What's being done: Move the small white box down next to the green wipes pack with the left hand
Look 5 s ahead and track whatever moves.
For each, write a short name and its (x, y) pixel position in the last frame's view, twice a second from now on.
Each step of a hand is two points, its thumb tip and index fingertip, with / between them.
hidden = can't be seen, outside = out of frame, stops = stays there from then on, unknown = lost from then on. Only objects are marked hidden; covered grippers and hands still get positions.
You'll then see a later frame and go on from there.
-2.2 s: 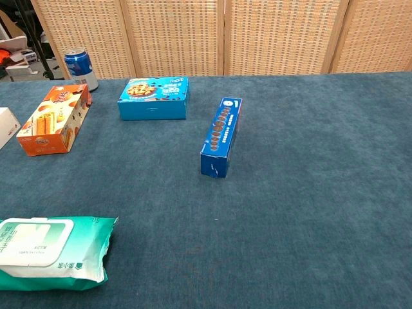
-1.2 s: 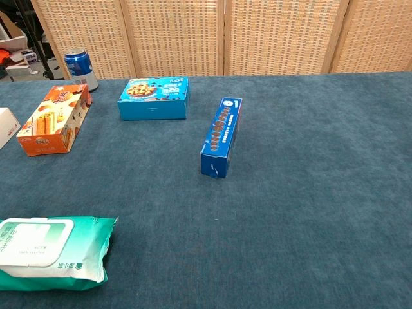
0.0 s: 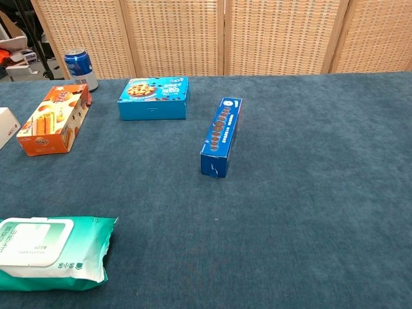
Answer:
small white box: (0, 133) (1, 136) (4, 139) (6, 140) (6, 140) (6, 140) (3, 134) (0, 104) (18, 128) (32, 162) (36, 178)
left robot hand: outside (0, 125)/(11, 93) outside outside (8, 137)/(0, 106) (13, 139)/(0, 112) (8, 133)/(0, 111) (0, 103)/(0, 80) (6, 136)/(35, 102) (15, 176)/(63, 136) (15, 197)/(69, 141)

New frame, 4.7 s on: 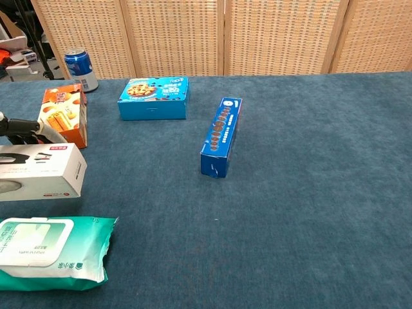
small white box: (34, 172) (37, 183) (37, 183) (37, 183) (30, 176) (16, 178) (15, 189) (39, 182) (37, 184) (37, 184) (33, 185)
left robot hand: (20, 186)/(68, 146) (11, 207)/(70, 137) (3, 201)/(60, 133) (9, 192)/(56, 143) (6, 180)/(44, 149) (0, 180)/(24, 155) (0, 185)/(24, 169) (5, 173)/(59, 141) (1, 179)/(50, 133) (13, 195)/(62, 136) (15, 194)/(50, 158)

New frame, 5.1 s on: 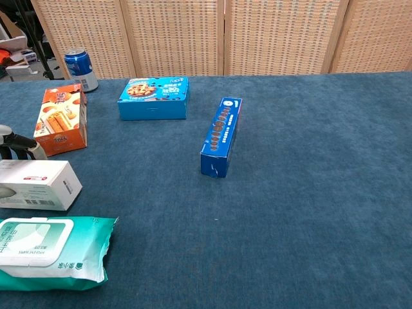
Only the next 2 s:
small white box: (32, 185) (20, 191) (15, 188) (39, 172) (38, 176)
left robot hand: (15, 192)/(46, 163) (4, 193)/(33, 170) (0, 183)/(31, 169) (22, 158)/(66, 133) (0, 106)/(37, 80)

